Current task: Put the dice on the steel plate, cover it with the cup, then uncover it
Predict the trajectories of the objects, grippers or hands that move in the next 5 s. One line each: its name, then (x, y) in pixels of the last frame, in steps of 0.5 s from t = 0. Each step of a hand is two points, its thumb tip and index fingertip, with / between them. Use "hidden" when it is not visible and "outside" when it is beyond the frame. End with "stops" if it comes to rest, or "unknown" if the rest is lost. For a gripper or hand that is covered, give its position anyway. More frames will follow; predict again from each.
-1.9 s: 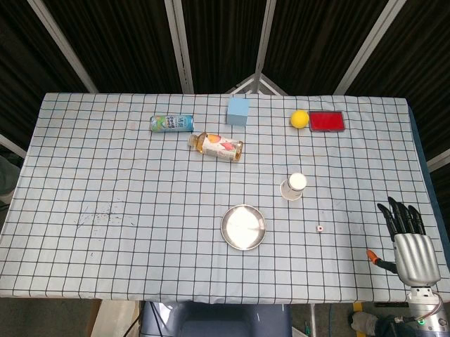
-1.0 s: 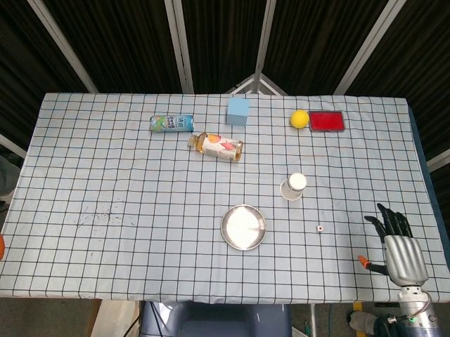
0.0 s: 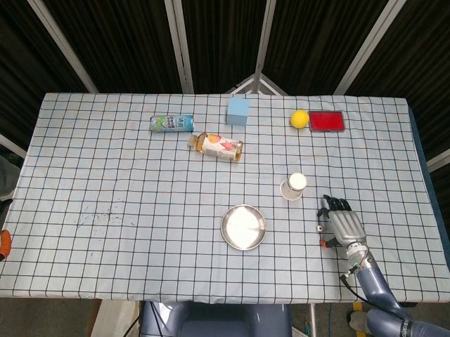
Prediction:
small white dice: (319, 229) (319, 229) (319, 229) (319, 228) (319, 228) (316, 219) (280, 229) (259, 230) (243, 232) (236, 227) (239, 222)
right robot hand: (321, 243)/(318, 216) (321, 232)/(320, 215) (322, 233)/(321, 220) (320, 233)/(320, 223) (319, 232)/(320, 224) (316, 223)/(317, 215) (280, 233)/(280, 226) (260, 234)/(260, 226) (245, 237)/(244, 228) (238, 231)/(237, 223) (245, 226)/(236, 199)

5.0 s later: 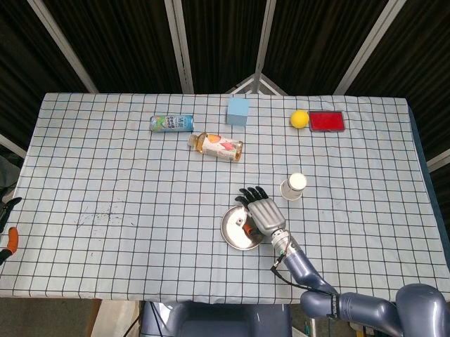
white paper cup: (293, 187) (293, 187) (293, 187) (293, 187) (293, 188) (293, 190) (292, 192) (278, 198) (251, 219) (246, 222) (240, 226)
right robot hand: (245, 226)/(236, 199) (256, 208)/(250, 176) (274, 196)/(271, 160) (291, 194)/(286, 161) (294, 196)/(290, 169) (295, 196)/(291, 174) (295, 197)/(292, 178) (281, 204)/(277, 184) (256, 226)/(248, 205) (251, 230)/(241, 209) (243, 234)/(233, 213)

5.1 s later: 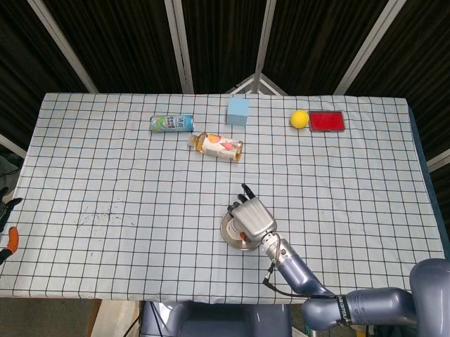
white paper cup: (239, 227) (236, 218) (244, 217) (246, 224) (243, 233) (233, 226) (239, 212) (246, 216) (251, 232) (244, 240) (232, 234)
round steel plate: (243, 227) (240, 223) (244, 221) (248, 225) (246, 232) (240, 234) (240, 224) (245, 224) (250, 234) (248, 239) (247, 239)
right robot hand: (242, 234)/(231, 214) (238, 225)/(228, 206) (247, 224)/(235, 203) (250, 232)/(236, 212) (245, 242)/(232, 222) (236, 234)/(227, 215) (243, 222)/(235, 203) (250, 226)/(241, 207) (255, 241)/(243, 222) (247, 249)/(237, 232) (235, 244)/(226, 226)

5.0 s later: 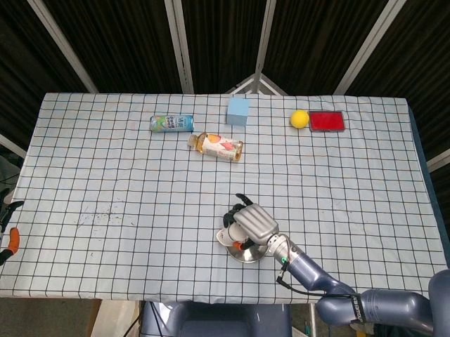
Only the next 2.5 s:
white paper cup: (232, 234) (264, 197) (294, 188) (302, 187) stops
right robot hand: (235, 244)/(226, 226) (265, 208)/(259, 189) (295, 199)/(289, 179) (308, 203)/(301, 172) (334, 226)/(333, 179) (366, 248)/(375, 199)

